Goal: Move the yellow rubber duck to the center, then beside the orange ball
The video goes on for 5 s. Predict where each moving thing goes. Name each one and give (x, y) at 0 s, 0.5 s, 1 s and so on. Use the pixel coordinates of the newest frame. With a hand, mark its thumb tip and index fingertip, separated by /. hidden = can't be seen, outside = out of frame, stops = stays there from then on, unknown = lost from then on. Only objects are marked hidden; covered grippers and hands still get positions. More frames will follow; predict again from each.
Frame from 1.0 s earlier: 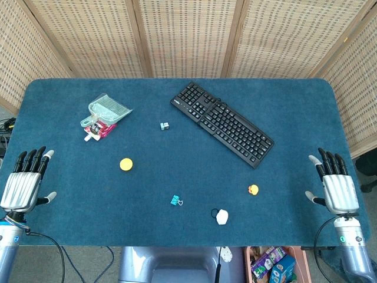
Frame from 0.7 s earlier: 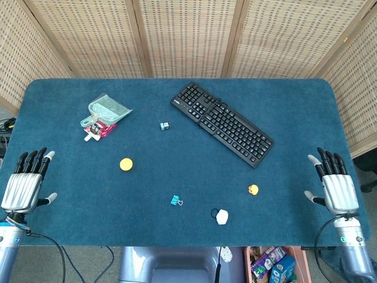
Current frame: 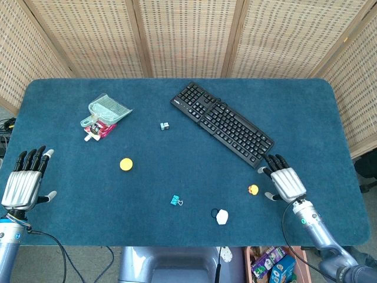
yellow rubber duck: (253, 190) (253, 190) (253, 190) (252, 189) (245, 184) (217, 171) (202, 173) (200, 177) stops
left robot hand: (55, 192)/(52, 150) (55, 192)/(52, 150) (55, 191)/(52, 149) (55, 191)/(52, 149) (55, 192)/(52, 150) (55, 191)/(51, 150) (54, 191)/(50, 149) (54, 190)/(50, 149) (55, 189)/(51, 147) (106, 176)/(127, 141) (153, 182)/(184, 157)
right robot hand: (266, 193)/(259, 171) (258, 198)/(250, 180) (257, 195)/(253, 182) (256, 195)/(252, 182) (249, 190)/(244, 177) (222, 177)/(216, 164) (207, 177)/(199, 165) (204, 182)/(195, 169) (217, 179)/(204, 159) (299, 180)/(302, 143) (317, 189)/(326, 152)

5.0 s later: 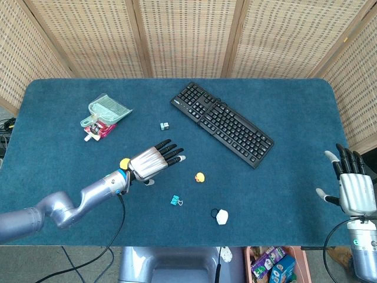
yellow rubber duck: (200, 177) (200, 177) (200, 177) (200, 177) hidden hidden (143, 154) (127, 159) (123, 162) stops
left robot hand: (153, 182)/(184, 157) (178, 183)/(206, 165) (188, 184)/(210, 168) (193, 185)/(212, 170) (195, 182)/(210, 170) (181, 173)/(197, 159) (137, 163)/(154, 148) (123, 168)/(136, 152) (119, 171)/(132, 155) (122, 172)/(135, 156) (121, 171)/(137, 149)
right robot hand: (317, 189)/(326, 152) (325, 191)/(336, 153) (328, 190)/(340, 151) (331, 188)/(344, 150) (332, 188)/(347, 150) (330, 188)/(344, 150) (327, 189)/(340, 151) (325, 190)/(337, 151) stops

